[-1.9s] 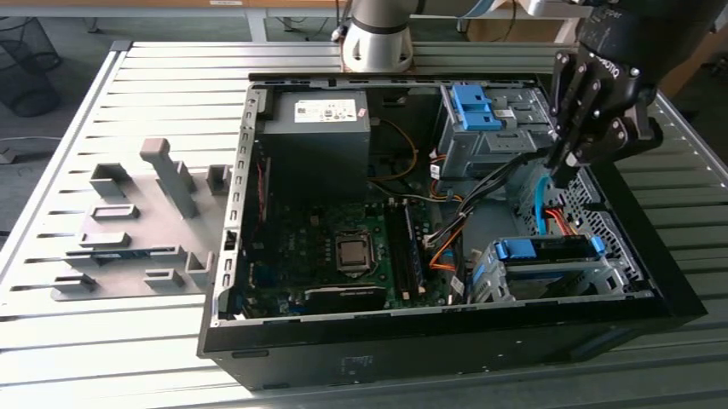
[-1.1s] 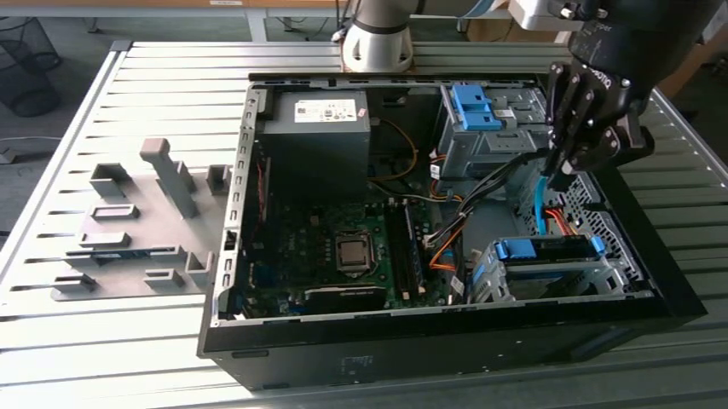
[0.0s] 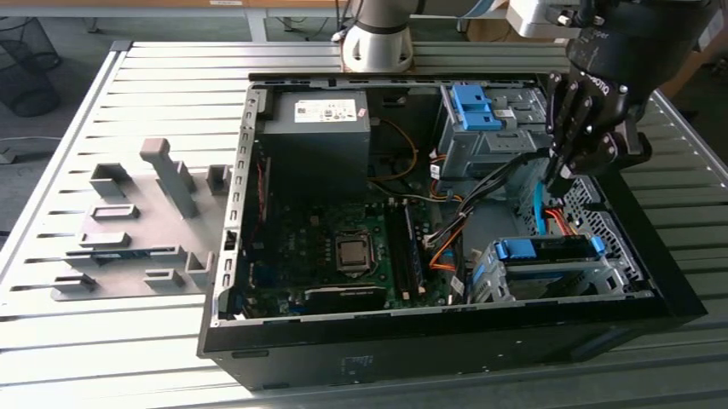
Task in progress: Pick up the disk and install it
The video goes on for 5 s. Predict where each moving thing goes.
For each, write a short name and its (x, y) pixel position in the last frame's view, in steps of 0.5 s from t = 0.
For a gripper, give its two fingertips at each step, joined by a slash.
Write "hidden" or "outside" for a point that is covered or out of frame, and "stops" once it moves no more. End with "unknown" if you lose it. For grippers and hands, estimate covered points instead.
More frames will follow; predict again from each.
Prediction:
black robot gripper: (543, 183)/(554, 195) (541, 183)/(551, 194) (542, 187)/(551, 198) (543, 193)/(552, 204) (544, 199)/(553, 208) (544, 204)/(553, 214) (543, 210)/(552, 219) (543, 215)/(552, 225) (543, 221)/(552, 231) (542, 225)/(551, 235) (542, 227)/(550, 239)

